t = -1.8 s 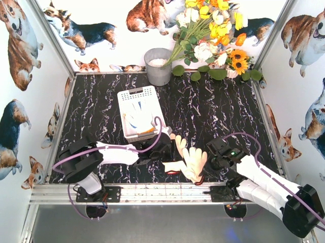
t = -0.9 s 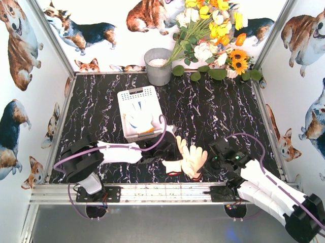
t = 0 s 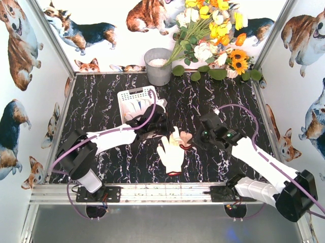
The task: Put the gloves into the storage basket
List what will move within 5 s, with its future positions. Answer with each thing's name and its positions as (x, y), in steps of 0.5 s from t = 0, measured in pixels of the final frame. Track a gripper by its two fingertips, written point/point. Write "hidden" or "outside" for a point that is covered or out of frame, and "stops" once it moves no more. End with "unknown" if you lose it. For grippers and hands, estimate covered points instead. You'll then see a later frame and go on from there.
cream glove with red cuff: (182, 139) (173, 144) (171, 145) (169, 147) (165, 149) (161, 150) (160, 154) (160, 157) (160, 159) (161, 160) (162, 161)
cream glove with red cuff: (172, 155) (169, 157) (167, 159) (165, 160) (164, 162) (163, 164) (162, 165) stops
robot's left gripper: (175, 130)/(175, 130) (166, 134)/(166, 134) (156, 140)/(156, 140) (154, 145)/(154, 145) (151, 150)/(151, 150) (149, 156)/(149, 156) (151, 162)/(151, 162) (151, 163)/(151, 163) (150, 164)/(150, 164) (154, 170)/(154, 170) (158, 176)/(158, 176)
robot's right gripper: (188, 143)/(188, 143) (177, 151)/(177, 151) (178, 149)/(178, 149) (177, 153)/(177, 153) (174, 151)/(174, 151) (172, 151)/(172, 151) (170, 152)/(170, 152) (170, 154)/(170, 154) (167, 155)/(167, 155) (169, 155)/(169, 155) (171, 156)/(171, 156)

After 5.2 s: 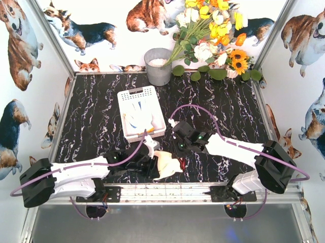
cream glove with red cuff: (163, 162) (165, 163) (167, 164) (168, 165) (169, 166) (171, 167) (168, 164) (167, 162) (173, 161) stops
cream glove with red cuff: (164, 167) (165, 167) (166, 168) (167, 168) (168, 169) (169, 169) (167, 166) (166, 165) (172, 163) stops
robot's left gripper: (157, 175)/(160, 176) (153, 164)/(160, 167) (161, 160)/(167, 162) (165, 157)/(171, 159) (178, 169)/(180, 170) (177, 169)/(181, 171) (165, 158)/(171, 159) (158, 161)/(160, 161) (168, 153)/(170, 153) (176, 144)/(180, 145) (172, 163)/(173, 163)
robot's right gripper: (172, 157)/(172, 157) (176, 159)/(176, 159) (177, 161)/(183, 160) (185, 161)/(190, 161) (187, 164)/(187, 164) (188, 166)/(190, 167) (183, 161)/(191, 161) (178, 164)/(182, 164) (182, 172)/(188, 173) (187, 163)/(194, 167) (179, 162)/(185, 165)

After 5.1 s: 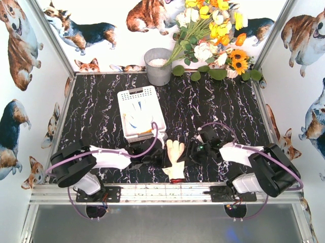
cream glove with red cuff: (175, 160) (173, 161) (172, 161) (171, 160) (171, 160) (172, 159) (172, 159) (174, 159) (175, 155) (174, 144) (174, 139)
cream glove with red cuff: (174, 162) (173, 162) (171, 162) (170, 162) (171, 161) (171, 161) (171, 160) (173, 160) (175, 156) (174, 146) (174, 141)
robot's left gripper: (171, 165)/(172, 165) (171, 165)/(171, 165) (161, 157)/(165, 157) (155, 168)/(161, 166) (163, 168)/(168, 165) (166, 166)/(170, 164) (162, 172)/(168, 169) (169, 170)/(173, 169) (169, 163)/(169, 163) (166, 154)/(171, 154) (164, 142)/(171, 142)
robot's right gripper: (178, 161)/(183, 165) (172, 165)/(175, 167) (173, 168)/(173, 168) (173, 167)/(173, 167) (174, 167)/(174, 167) (174, 167)/(174, 167) (174, 166)/(175, 167) (175, 166)/(175, 166) (178, 159)/(178, 160) (176, 145)/(176, 145) (175, 143)/(175, 143)

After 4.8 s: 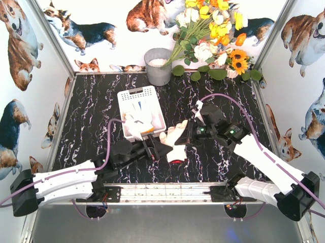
cream glove with red cuff: (174, 141) (173, 137) (171, 135) (170, 136) (168, 135) (155, 123) (144, 113) (142, 114) stops
cream glove with red cuff: (174, 142) (173, 138) (171, 137) (170, 138) (168, 137) (155, 125) (144, 115) (142, 115) stops
robot's left gripper: (164, 148)/(172, 148) (168, 144)/(175, 143) (170, 135)/(174, 134) (168, 127)/(170, 126) (167, 125)/(168, 125) (156, 115)/(156, 115) (143, 105)/(143, 105) (141, 107)/(141, 107) (139, 108)/(139, 108) (138, 107)/(139, 107) (128, 102)/(134, 102)
robot's right gripper: (176, 144)/(176, 144) (174, 140)/(174, 140) (171, 137)/(171, 137) (171, 140)/(171, 140) (170, 142)/(171, 143) (161, 131)/(162, 131) (147, 119)/(148, 119) (145, 118)/(146, 118) (144, 118)/(145, 118) (144, 117)/(144, 117) (146, 119)/(146, 119)

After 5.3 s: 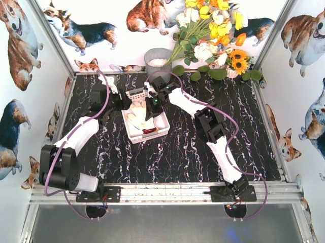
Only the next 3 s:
robot's left gripper: (124, 101)/(131, 100) (128, 108)/(135, 108) (129, 107)/(136, 107) (144, 112)/(148, 112) (146, 111)/(150, 111) (127, 95)/(142, 97) (91, 123)/(106, 118)
robot's right gripper: (146, 119)/(147, 119) (145, 122)/(149, 121) (145, 116)/(154, 114) (160, 108)/(170, 107) (184, 111)/(194, 112) (208, 111)/(221, 116) (222, 128)/(237, 132)

